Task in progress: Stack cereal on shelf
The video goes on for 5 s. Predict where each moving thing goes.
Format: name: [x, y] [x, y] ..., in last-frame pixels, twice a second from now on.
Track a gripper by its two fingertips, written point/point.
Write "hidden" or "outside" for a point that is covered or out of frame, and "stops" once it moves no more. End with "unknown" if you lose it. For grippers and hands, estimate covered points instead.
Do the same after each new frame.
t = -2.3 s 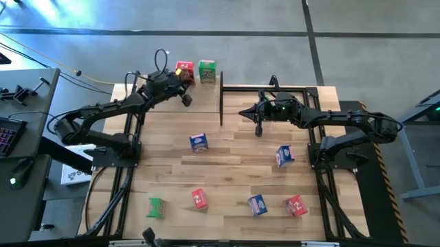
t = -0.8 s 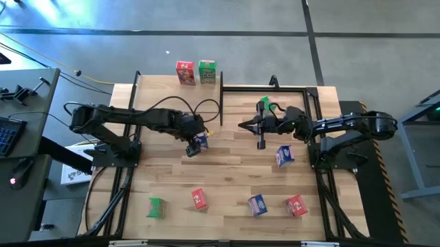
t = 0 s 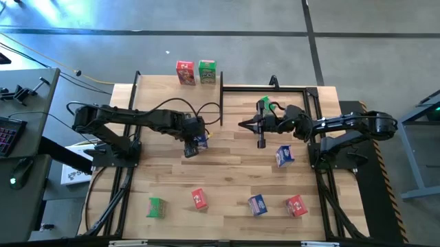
blue cereal box: [199, 141] [183, 120] [171, 100] [167, 86] [163, 72] stops
robot's left gripper: [195, 134]/[197, 142] [178, 118]/[179, 126] [162, 83]/[163, 90] [160, 73]/[161, 79] [158, 69]/[160, 77] [154, 62]/[157, 72] [152, 70]/[155, 76] [147, 64]/[148, 65] [149, 62]/[150, 63] [150, 58]/[150, 59] [161, 57]/[162, 58]

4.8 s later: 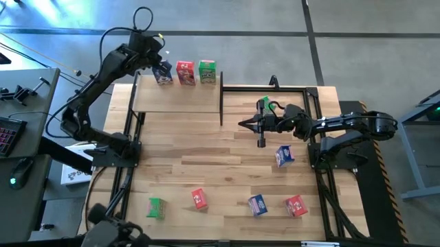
green cereal box: [266, 108] [266, 108] [266, 108] [266, 108] [266, 108] [266, 108] [265, 108] [263, 109] [255, 105] [235, 98] [207, 104]
robot's left gripper: [158, 56]/[159, 57] [165, 59]/[165, 60] [162, 51]/[163, 52] [170, 71]/[171, 72] [179, 99]/[180, 99] [182, 108]/[182, 108] [182, 109]/[183, 109] [178, 113]/[178, 113] stops
robot's right gripper: [239, 123]/[239, 123] [239, 123]/[239, 123] [239, 123]/[239, 123] [239, 118]/[239, 118] [257, 110]/[263, 103] [265, 106]/[274, 100] [264, 108]/[272, 103] [263, 110]/[268, 107] [256, 109]/[261, 106] [241, 98]/[245, 93] [211, 109]/[213, 102]

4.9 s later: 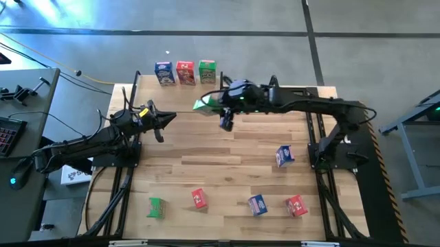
green cereal box: [208, 106] [206, 99] [206, 97] [206, 96] [206, 96] [206, 95] [206, 93] [206, 87] [207, 85] [208, 84] [210, 83]
robot's left gripper: [176, 114]/[177, 115] [176, 114]/[177, 115] [176, 114]/[177, 115] [177, 115]/[177, 116] [177, 115]/[177, 116] [177, 115]/[177, 116] [178, 117]/[178, 117] [181, 112]/[181, 113] [192, 101]/[192, 102] [201, 87]/[202, 88] [196, 83]/[197, 84]
robot's right gripper: [214, 108]/[216, 102] [212, 102]/[214, 96] [214, 102]/[218, 93] [215, 94]/[219, 84] [219, 112]/[220, 109] [207, 115]/[208, 114] [211, 103]/[212, 102] [210, 100]/[210, 99] [209, 100]/[209, 99] [217, 103]/[218, 102] [220, 103]/[220, 102]

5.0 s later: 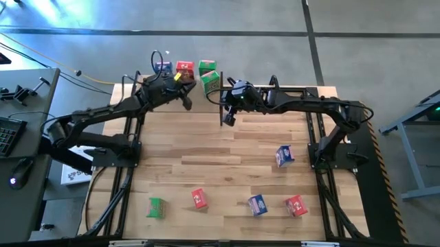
robot's left gripper: [196, 83]/[197, 84] [206, 96]/[206, 96] [205, 91]/[205, 91] [199, 87]/[200, 88] [204, 90]/[204, 91] [202, 87]/[202, 88] [203, 89]/[203, 90] [202, 90]/[203, 90] [202, 124]/[202, 125] [199, 159]/[197, 164] [202, 186]/[194, 198]
robot's right gripper: [220, 103]/[220, 102] [224, 85]/[225, 85] [221, 85]/[221, 84] [222, 82]/[223, 82] [218, 85]/[219, 84] [217, 86]/[218, 85] [217, 82]/[217, 81] [217, 79]/[218, 79] [225, 93]/[225, 93] [249, 103]/[249, 103] [249, 111]/[249, 111]

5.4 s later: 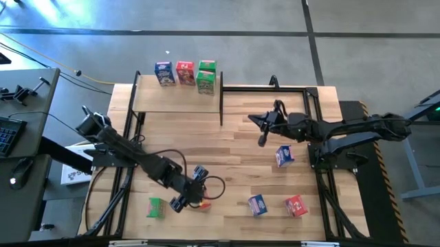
red cereal box: [203, 199] [202, 200] [202, 200] [202, 199] [199, 185] [192, 143] [184, 94] [183, 84] stops
robot's left gripper: [205, 190]/[197, 201] [206, 189]/[197, 200] [205, 190]/[196, 200] [206, 190]/[196, 199] [202, 183]/[197, 189] [184, 115]/[184, 123] [175, 79]/[176, 86] [180, 79]/[181, 87] [178, 72]/[180, 83] [168, 75]/[171, 80] [175, 71]/[176, 72]
robot's right gripper: [248, 116]/[248, 116] [248, 116]/[248, 116] [248, 118]/[248, 118] [247, 119]/[247, 119] [247, 120]/[247, 120] [247, 121]/[247, 121] stops

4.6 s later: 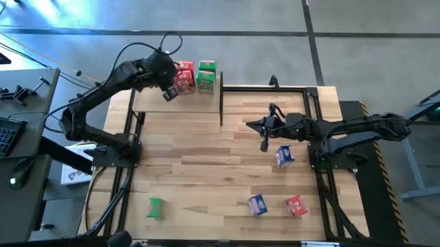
blue cereal box: [285, 156] [285, 156] [285, 156] [285, 156] [285, 156] [285, 156] [279, 154] [269, 150] [260, 147] [219, 149] [198, 147]
robot's left gripper: [168, 76]/[170, 80] [175, 71]/[176, 72] [183, 82]/[184, 83] [190, 108]/[190, 108] [192, 109]/[192, 111] [192, 109]/[192, 111] [192, 109]/[192, 111] [192, 110]/[192, 112] [191, 112]/[192, 113] [189, 128]/[189, 130] [183, 132]/[182, 141]
robot's right gripper: [246, 124]/[246, 124] [246, 124]/[246, 124] [248, 122]/[248, 122] [262, 138]/[267, 131] [284, 156]/[294, 150] [284, 160]/[295, 156] [282, 160]/[291, 158] [279, 155]/[287, 152] [259, 152]/[265, 146] [220, 153]/[221, 144] [201, 150]/[201, 141]

